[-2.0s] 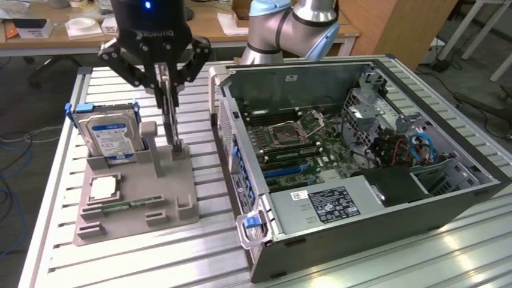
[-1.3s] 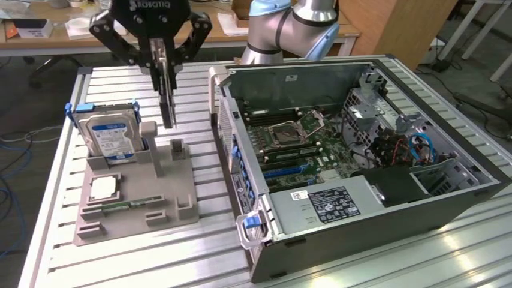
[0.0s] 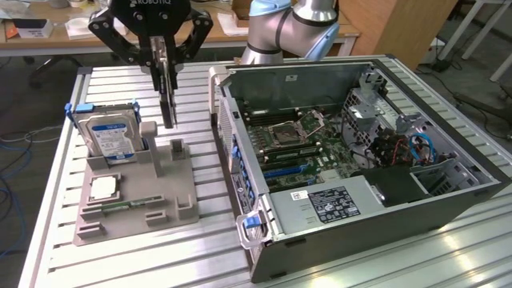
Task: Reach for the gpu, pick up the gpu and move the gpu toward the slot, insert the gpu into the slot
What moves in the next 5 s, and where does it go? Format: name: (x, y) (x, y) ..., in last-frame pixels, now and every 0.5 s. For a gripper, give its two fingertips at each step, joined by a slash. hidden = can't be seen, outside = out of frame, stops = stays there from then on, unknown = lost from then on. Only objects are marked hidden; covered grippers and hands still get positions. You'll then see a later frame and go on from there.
graphics card: (166, 81) (178, 80) (194, 79) (211, 78) (226, 77) (239, 76) (251, 76) (261, 76) (272, 75) (284, 74) (296, 74)
gripper: (172, 89)/(160, 90) (183, 88)/(171, 89) (199, 87)/(187, 88) (215, 85)/(203, 86) (228, 84)/(217, 85) (240, 83)/(229, 84) (251, 82)/(240, 83) (262, 81)/(252, 82) (273, 81)/(263, 81) (285, 80)/(275, 80) (296, 79)/(287, 79)

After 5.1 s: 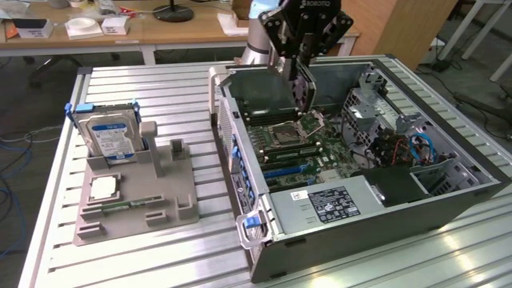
graphics card: (298, 74) (307, 73) (316, 73) (325, 72) (331, 72) (337, 72) (342, 71) (347, 71) stops
gripper: (298, 78)/(289, 79) (308, 78)/(299, 78) (318, 77)/(308, 78) (327, 76)/(318, 77) (336, 75)/(327, 76) (344, 75)/(335, 75) (352, 74)/(344, 75) stops

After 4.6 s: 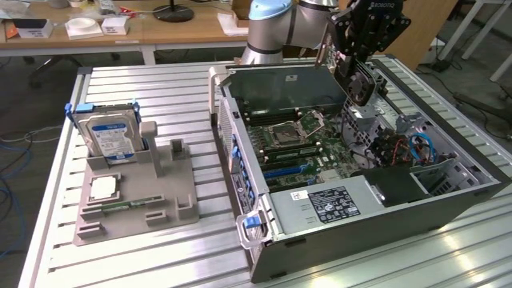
graphics card: (347, 71) (347, 71) (346, 71) (345, 71) (343, 71) (342, 70) (341, 70) (339, 70) stops

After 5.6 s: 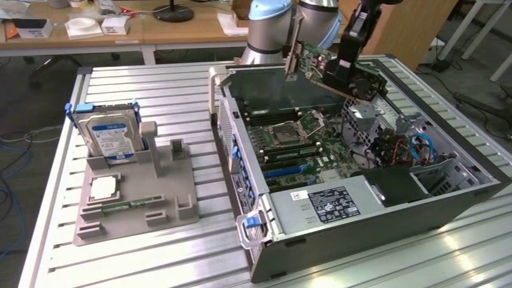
graphics card: (334, 70) (333, 71) (332, 71) (331, 72) (330, 73) (330, 74) (329, 74) stops

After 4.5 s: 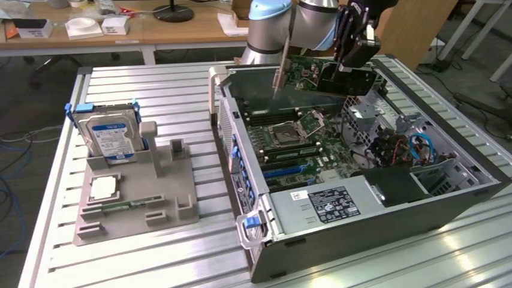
graphics card: (326, 76) (326, 77) (325, 77) (325, 78) (325, 78) (324, 79) (324, 79) (324, 80) (325, 82) (325, 86) (325, 90)
gripper: (334, 77)/(336, 83) (333, 77)/(336, 83) (333, 78)/(336, 84) (332, 78)/(336, 84) (332, 79)/(336, 84) (331, 79)/(336, 85) (331, 79)/(336, 85) (331, 79)/(336, 85) (333, 81)/(338, 87) (333, 85)/(338, 91) (332, 90)/(336, 96)

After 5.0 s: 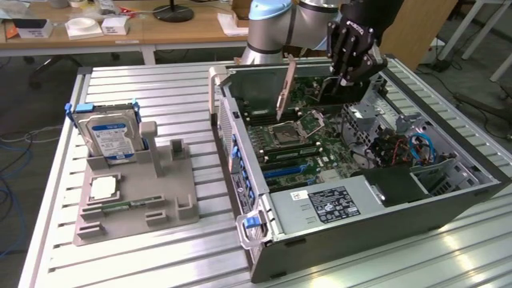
graphics card: (325, 90) (325, 93) (324, 96) (323, 99) (322, 103) stops
gripper: (332, 90)/(336, 96) (332, 92)/(336, 98) (331, 95)/(336, 101) (330, 99)/(334, 105) stops

